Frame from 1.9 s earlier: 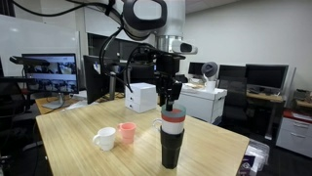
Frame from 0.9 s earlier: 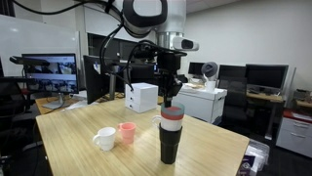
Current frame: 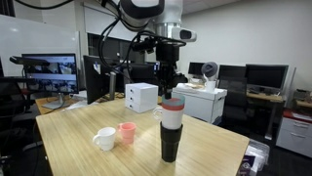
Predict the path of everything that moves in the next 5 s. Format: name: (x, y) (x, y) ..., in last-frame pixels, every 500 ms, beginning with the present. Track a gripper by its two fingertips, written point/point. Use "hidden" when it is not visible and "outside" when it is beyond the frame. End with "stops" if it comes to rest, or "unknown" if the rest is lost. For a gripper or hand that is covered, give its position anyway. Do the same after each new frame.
white mug with red and teal rim: (172, 112) (169, 114) (166, 120) (168, 112) (168, 95) (159, 92) (153, 95) (151, 101) (148, 106) (140, 117) (136, 125)
small pink cup: (127, 132) (127, 132) (127, 132) (127, 132) (127, 132) (127, 132) (127, 132) (127, 132) (127, 132) (122, 133) (118, 135)
gripper: (168, 99)/(167, 99) (167, 98)/(166, 97) (162, 108)/(161, 107) (165, 99)/(164, 98) (166, 81)/(165, 81) (155, 79)/(155, 79) (151, 83)/(150, 83) (149, 88)/(149, 88) (148, 92)/(147, 92) (137, 105)/(136, 105) (132, 110)/(132, 110)

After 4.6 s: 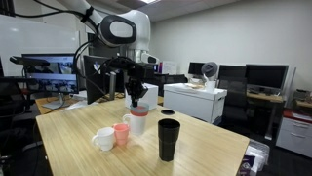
white mug with red and teal rim: (137, 119) (135, 126) (140, 133) (149, 123) (153, 122) (155, 124) (157, 126) stops
small pink cup: (120, 133) (118, 136) (122, 139) (133, 137) stops
small white cup: (104, 138) (100, 140) stops
gripper: (135, 107)/(134, 106) (132, 112)/(132, 112) (137, 120)/(136, 120) (147, 111)/(146, 110) (148, 106)/(148, 106) (153, 107)/(153, 107) (157, 108)/(153, 107) (169, 96)/(158, 93) (173, 113)/(161, 107) (165, 132)/(158, 124) (160, 132)/(158, 130)

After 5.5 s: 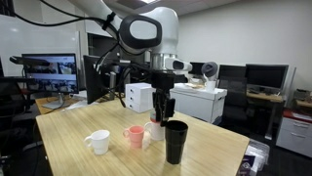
gripper: (163, 128)/(159, 123) (171, 121)/(161, 113) (181, 123)/(170, 115) (182, 131)/(173, 124) (187, 117)/(183, 115) (185, 116)/(184, 115) (188, 118)/(181, 114) (190, 119)/(179, 112) (181, 127)/(171, 118) (177, 129)/(172, 124) (170, 132)/(170, 131)

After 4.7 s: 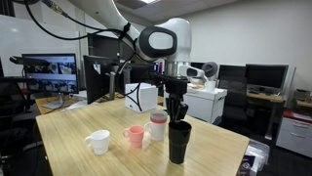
tall black tumbler: (179, 141) (175, 142) (175, 121) (169, 105) (158, 99) (145, 97) (132, 95) (128, 112) (128, 120) stops
gripper: (176, 129)/(173, 126) (170, 132)/(170, 131) (171, 112)/(171, 111) (164, 96)/(164, 96) (159, 78)/(159, 78) (144, 73)/(143, 73) (127, 88)/(126, 88) (123, 106)/(122, 106) (124, 112)/(118, 110) (127, 96)/(113, 95) (130, 81)/(116, 80)

